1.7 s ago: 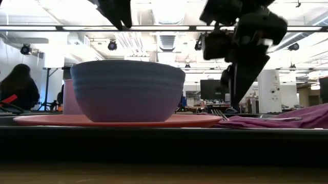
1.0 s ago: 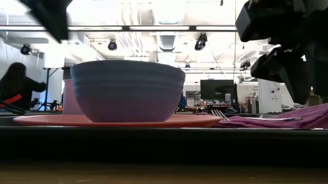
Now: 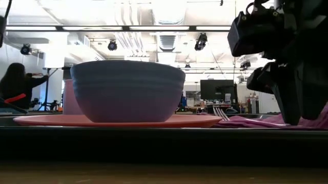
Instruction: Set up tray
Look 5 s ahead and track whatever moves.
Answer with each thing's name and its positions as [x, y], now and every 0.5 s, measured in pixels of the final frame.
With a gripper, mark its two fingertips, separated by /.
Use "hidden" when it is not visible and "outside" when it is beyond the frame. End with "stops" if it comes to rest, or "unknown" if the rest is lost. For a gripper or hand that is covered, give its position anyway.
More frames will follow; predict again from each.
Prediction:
coral plate: [118, 121] [118, 121] [118, 121] [114, 121] stops
silver fork: [252, 120] [261, 120] [270, 120] [265, 120] [256, 121] [251, 121] [251, 121] [251, 121] [251, 121] [253, 121] [248, 102]
robot's right gripper: [308, 120]/[293, 125] [288, 124]/[274, 130] [311, 99]/[299, 104] [319, 134]/[307, 135] [271, 124]/[264, 130] [267, 102]/[264, 105] [257, 103]/[242, 102] [266, 119]/[248, 118] [263, 124]/[248, 122] [258, 129]/[251, 128] [252, 114]/[251, 114]

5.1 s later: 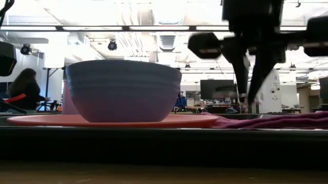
blue-purple ribbed bowl: [124, 91] [124, 91] [124, 91] [124, 91] [121, 91] [123, 88] [128, 90] [141, 90] [158, 90] [173, 89] [173, 89]
coral plate: [113, 121] [113, 121] [113, 121] [113, 121] [110, 121] [113, 119] [117, 121] [133, 121] [154, 122] [172, 122] [172, 122]
pink cup: [84, 99] [84, 99] [84, 99] [84, 99] [84, 99] [84, 98] [85, 98] [91, 98] [98, 98] [104, 98] [104, 98]
dark metal tray: [157, 139] [157, 139] [157, 139] [157, 139] [156, 139] [157, 137] [159, 138] [163, 140] [167, 141] [170, 142] [170, 142]
purple cloth napkin: [272, 121] [272, 121] [272, 121] [270, 122] [268, 122] [269, 120] [273, 121] [283, 122] [294, 123] [302, 124] [302, 124]
silver fork: [247, 97] [238, 106] [231, 110] [221, 117] [213, 118] [214, 117] [217, 118] [225, 118] [235, 118] [244, 118] [244, 118]
robot's left gripper: outside outside outside outside outside outside outside [16, 125]/[22, 115] [39, 129]/[44, 116] [34, 88]/[46, 78] [65, 91]/[75, 89]
robot's right gripper: [248, 104]/[246, 104] [239, 108]/[238, 108] [228, 112]/[227, 112] [227, 128]/[227, 128] [222, 124]/[214, 122] [208, 104]/[197, 98] [214, 61]/[211, 61] [221, 56]/[220, 56] [219, 56]/[218, 56] [220, 58]/[221, 57] [215, 64]/[217, 63]

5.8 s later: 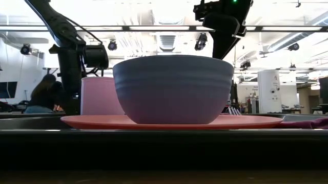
robot's left gripper: [74, 120]/[82, 120] [77, 124]/[78, 124] [86, 108]/[87, 108] [107, 49]/[107, 49] [103, 71]/[103, 71] [94, 56]/[94, 56] [91, 47]/[91, 47] [93, 56]/[93, 56] stops
robot's right gripper: [215, 64]/[217, 63] [214, 64]/[216, 63] [214, 64]/[215, 63] [188, 50]/[190, 51] [183, 40]/[187, 44] [140, 73]/[146, 76] [128, 99]/[134, 101] [122, 110]/[129, 110] [122, 120]/[129, 119] [124, 123]/[125, 123] [125, 110]/[125, 110]

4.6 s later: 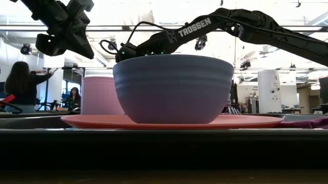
silver knife: hidden hidden hidden [192, 34] [272, 58] [323, 84] [322, 108] [310, 114] hidden hidden hidden
robot's left gripper: [93, 56]/[93, 56] [93, 56]/[93, 56] [86, 51]/[86, 51] [81, 48]/[81, 48] [77, 57]/[77, 57] [79, 57]/[79, 57] [91, 43]/[91, 43] [107, 32]/[107, 32] [131, 18]/[131, 18] outside outside
robot's right gripper: [124, 123]/[125, 123] [127, 96]/[128, 96] [163, 71]/[163, 71] [198, 36]/[197, 36] [294, 70]/[291, 70] [326, 77]/[323, 78] outside [319, 119]/[316, 119] [296, 122]/[292, 122] [290, 130]/[279, 128] [310, 100]/[283, 97]

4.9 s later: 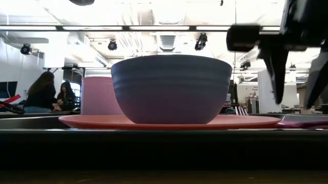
teal-handled spoon: hidden hidden hidden hidden hidden hidden hidden hidden [141, 42] [147, 24] [151, 26]
robot's left gripper: outside [103, 20]/[103, 20] [97, 64]/[101, 62] [100, 98]/[109, 93] [112, 107]/[121, 104] [108, 114]/[117, 115] [107, 120]/[113, 120] [121, 113]/[121, 113] [141, 54]/[141, 53] [149, 17]/[149, 16] [153, 19]/[153, 18]
robot's right gripper: [303, 111]/[280, 107] [237, 55]/[228, 60] [193, 45]/[199, 52] [188, 56]/[194, 60] [189, 70]/[195, 72] [188, 71]/[195, 73] [187, 71]/[194, 73] [186, 69]/[193, 72] [180, 58]/[186, 63] [155, 17]/[158, 26] [155, 17]/[158, 25]

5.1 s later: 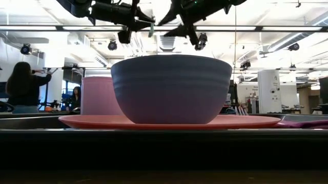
teal-handled spoon: [152, 28] [160, 37] [163, 37] [164, 37] [165, 37] [165, 38] [172, 40] [217, 34] [266, 35] [293, 81] [293, 105]
robot's left gripper: [153, 21]/[153, 21] [160, 30]/[160, 29] [164, 29]/[165, 28] [165, 30]/[165, 29] [166, 28]/[166, 28] [166, 29]/[167, 28] [159, 38]/[161, 34] [143, 54]/[146, 51] [141, 58]/[144, 55] stops
robot's right gripper: [157, 25]/[162, 33] [158, 32]/[166, 42] [161, 37]/[168, 45] [160, 38]/[166, 44] [161, 38]/[165, 43] [162, 40]/[164, 42] [169, 42]/[170, 43] [218, 35]/[219, 36] [263, 36]/[266, 38] [309, 83]/[314, 86] [310, 109]/[314, 112]

